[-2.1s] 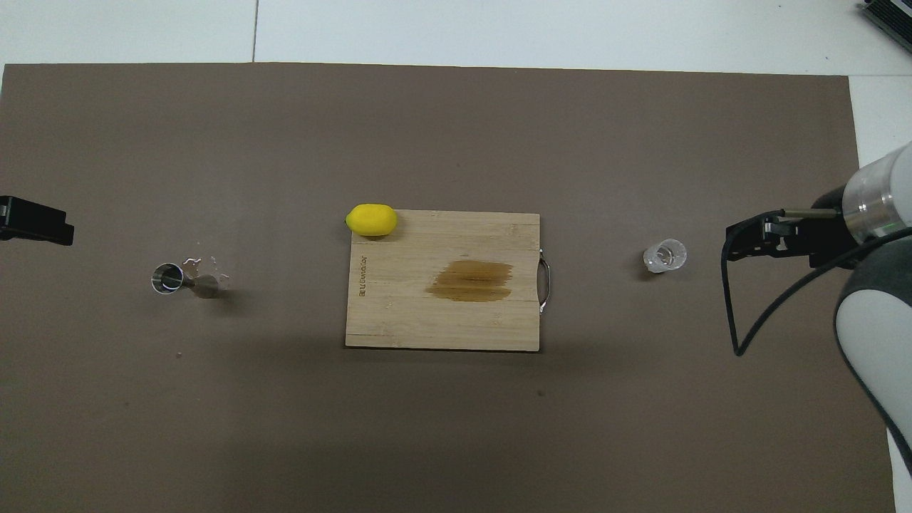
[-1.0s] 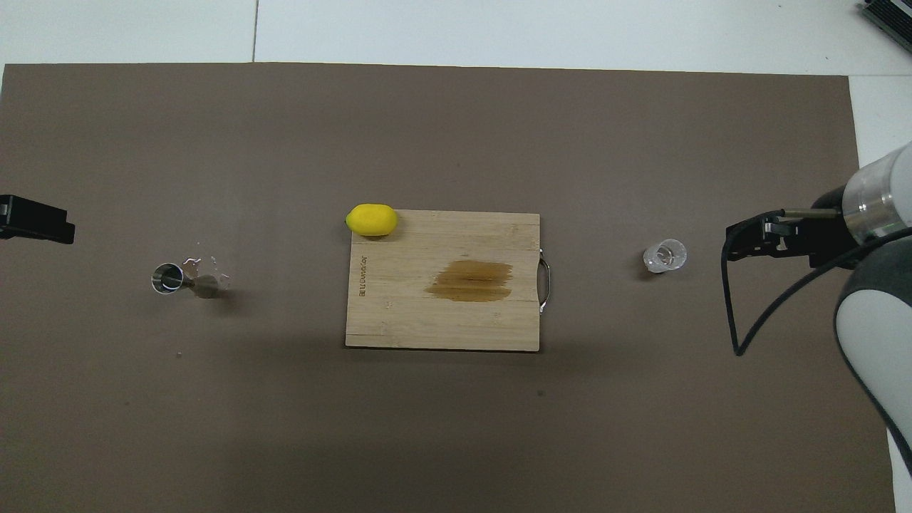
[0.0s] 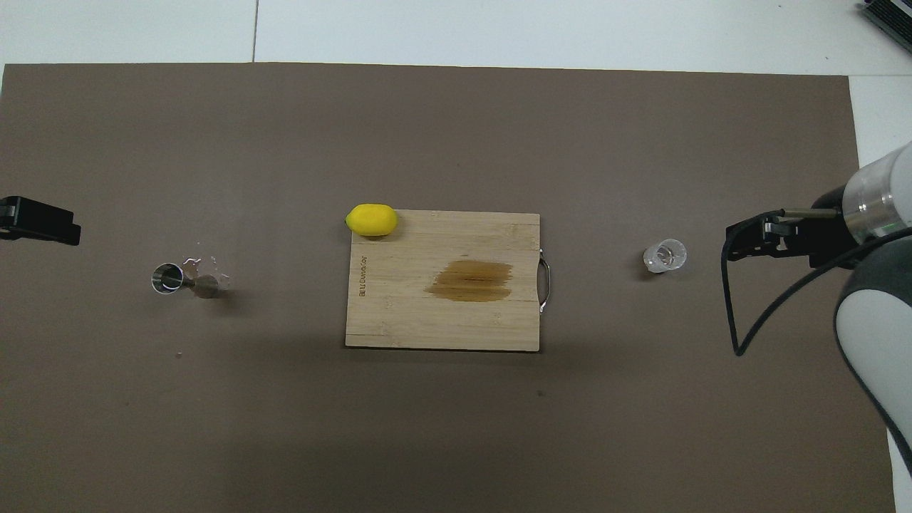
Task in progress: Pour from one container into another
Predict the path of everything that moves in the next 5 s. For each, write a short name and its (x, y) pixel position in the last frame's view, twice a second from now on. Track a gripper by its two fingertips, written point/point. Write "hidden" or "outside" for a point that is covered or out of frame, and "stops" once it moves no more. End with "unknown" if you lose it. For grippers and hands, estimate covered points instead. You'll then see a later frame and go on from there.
robot's left gripper: (60, 234)/outside (85, 236)/(1, 232) (78, 235)/(8, 242) (144, 254)/(80, 256) (186, 241)/(131, 247) (137, 220)/(104, 232) (81, 241)/(71, 229) (71, 261)/(73, 226) (79, 269)/(90, 224) (89, 285)/(95, 229) (115, 289)/(107, 231)
robot's right gripper: (810, 258)/(733, 252) (810, 258)/(733, 252) (810, 258)/(733, 252) (810, 258)/(733, 252) (810, 258)/(733, 252) (810, 258)/(733, 252) (810, 258)/(733, 252) (810, 258)/(733, 252) (810, 258)/(733, 252) (810, 258)/(733, 252) (824, 252)/(748, 239)

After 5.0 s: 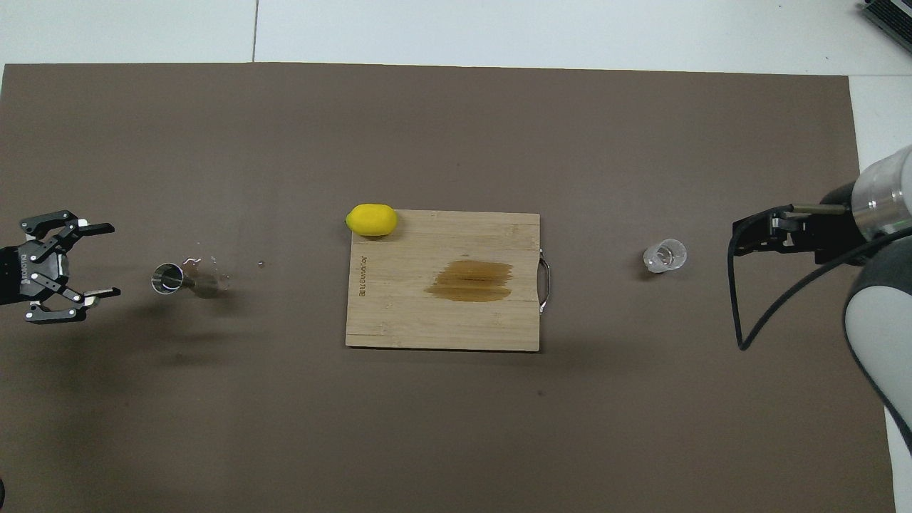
metal jigger: (184, 281) (184, 281) (184, 281) (184, 281) (184, 281) (184, 281) (184, 282) (180, 276) (204, 271) (266, 270) (347, 265)
robot's left gripper: (113, 288)/(106, 230) (136, 306)/(130, 248) (159, 310)/(152, 256) (172, 307)/(164, 253) (171, 307)/(164, 253) (168, 306)/(160, 254) (172, 293)/(167, 264) (166, 288)/(161, 258) (189, 285)/(186, 253) (250, 287)/(250, 253) (340, 280)/(339, 247)
robot's right gripper: (822, 252)/(746, 240) (808, 268)/(746, 230) (795, 267)/(739, 222) (791, 267)/(735, 221) stops

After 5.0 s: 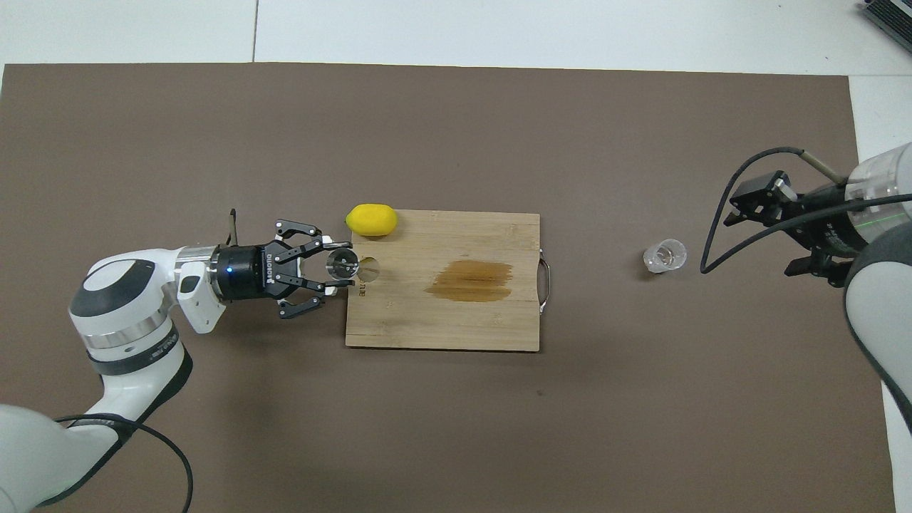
metal jigger: (351, 265) (417, 264) (464, 267) (476, 271) (475, 271) (478, 274) (477, 272) (473, 266) stops
robot's left gripper: (345, 279)/(344, 246) (424, 275)/(419, 242) (475, 278)/(467, 247) (484, 278)/(473, 248) (489, 283)/(478, 254) (490, 284)/(479, 255) (485, 297)/(465, 245) (455, 271)/(431, 221) (427, 272)/(406, 221) (397, 294)/(381, 240) (320, 304)/(314, 249)
robot's right gripper: (788, 266)/(731, 220) (788, 266)/(731, 220) (785, 266)/(728, 221) (780, 259)/(733, 210) (765, 269)/(748, 207) (738, 270)/(735, 215) (704, 280)/(701, 230) (678, 280)/(675, 231) (665, 282)/(662, 234) (659, 270)/(657, 244) (656, 259)/(654, 231)

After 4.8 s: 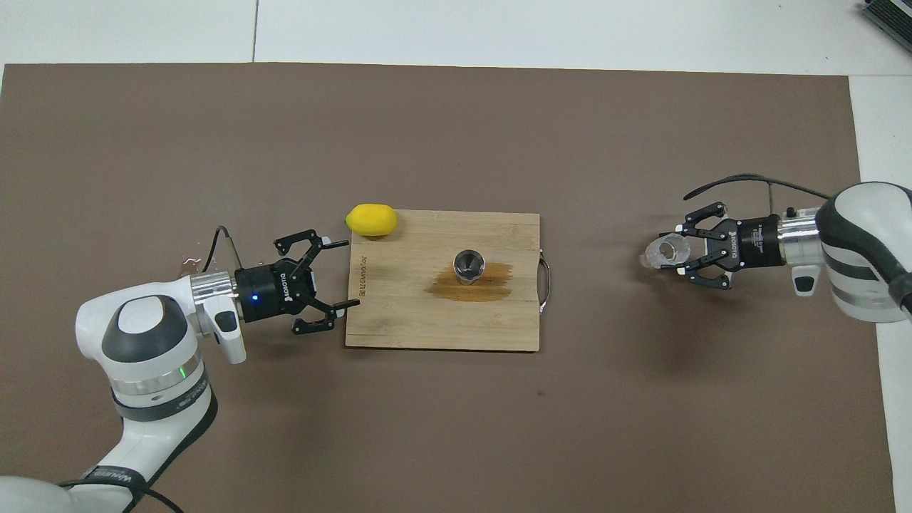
small clear glass: (665, 252) (640, 236) (629, 233) (610, 235) (567, 245) (540, 244) (523, 241) hidden hidden hidden hidden
robot's left gripper: (350, 297)/(339, 243) (253, 320)/(259, 267) (128, 324)/(152, 271) (58, 311)/(94, 251) (56, 309)/(86, 237) (97, 324)/(107, 248) (101, 318)/(60, 255) (89, 309)/(26, 263) (84, 298)/(2, 279) (86, 309)/(5, 291) (69, 318)/outside
robot's right gripper: (660, 265)/(659, 238) (631, 251)/(630, 222) (620, 248)/(618, 218) (608, 254)/(603, 221) (570, 261)/(562, 229) (543, 262)/(540, 228) (519, 251)/(518, 219) (504, 256)/(502, 224) (502, 264)/(498, 233) (503, 266)/(497, 235) (500, 270)/(491, 240)

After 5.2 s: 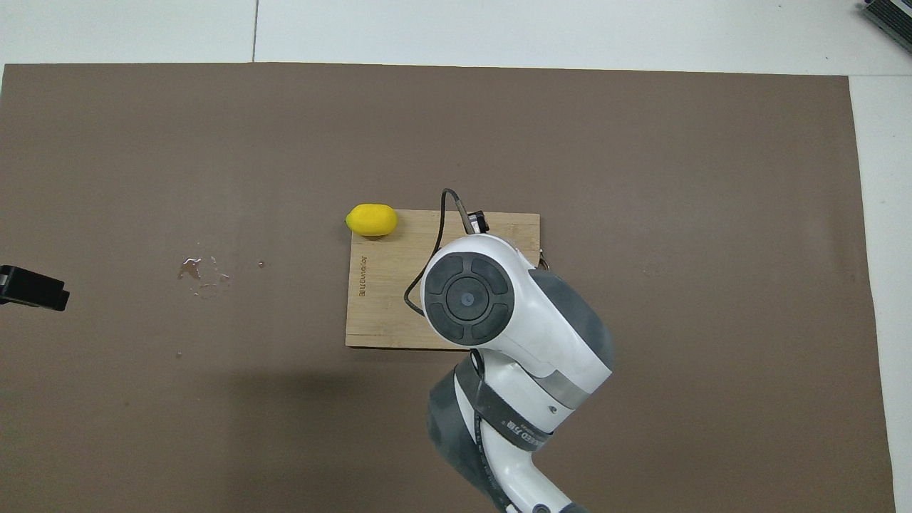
small clear glass: hidden hidden hidden (493, 252) (514, 244) (594, 230) (625, 248) (636, 261) (644, 268) stops
robot's left gripper: (47, 301)/outside (70, 279)/outside (75, 274)/outside (78, 274)/outside (81, 274)/(2, 267) stops
robot's right gripper: (495, 274)/(486, 243) (500, 269)/(491, 239) (500, 268)/(493, 237) (501, 269)/(499, 237) (516, 262)/(517, 231) (588, 249)/(588, 221) (623, 266)/(622, 239) (636, 281)/(633, 254) (640, 283)/(638, 256) (675, 292)/(671, 241) (698, 294)/(675, 244)

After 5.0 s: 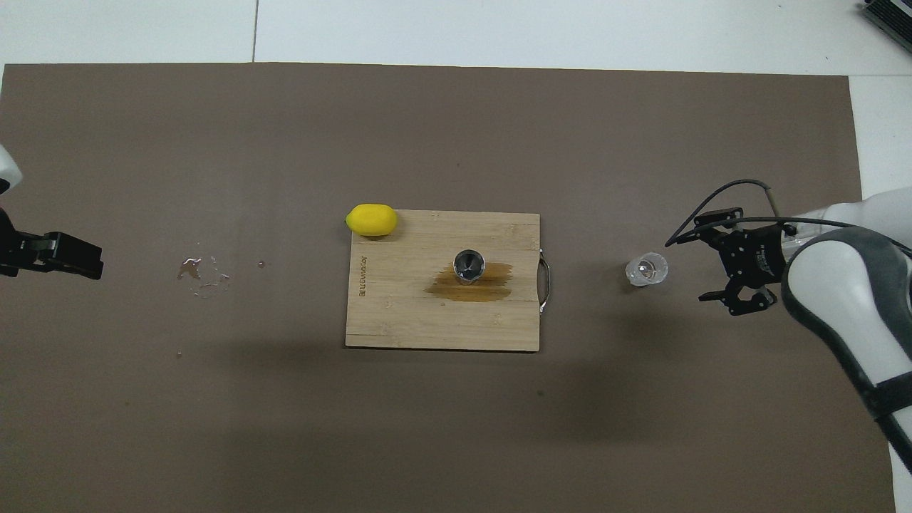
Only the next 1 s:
robot's right gripper: (701, 294)/(680, 242) (700, 286)/(647, 260) (783, 250)/(712, 233)

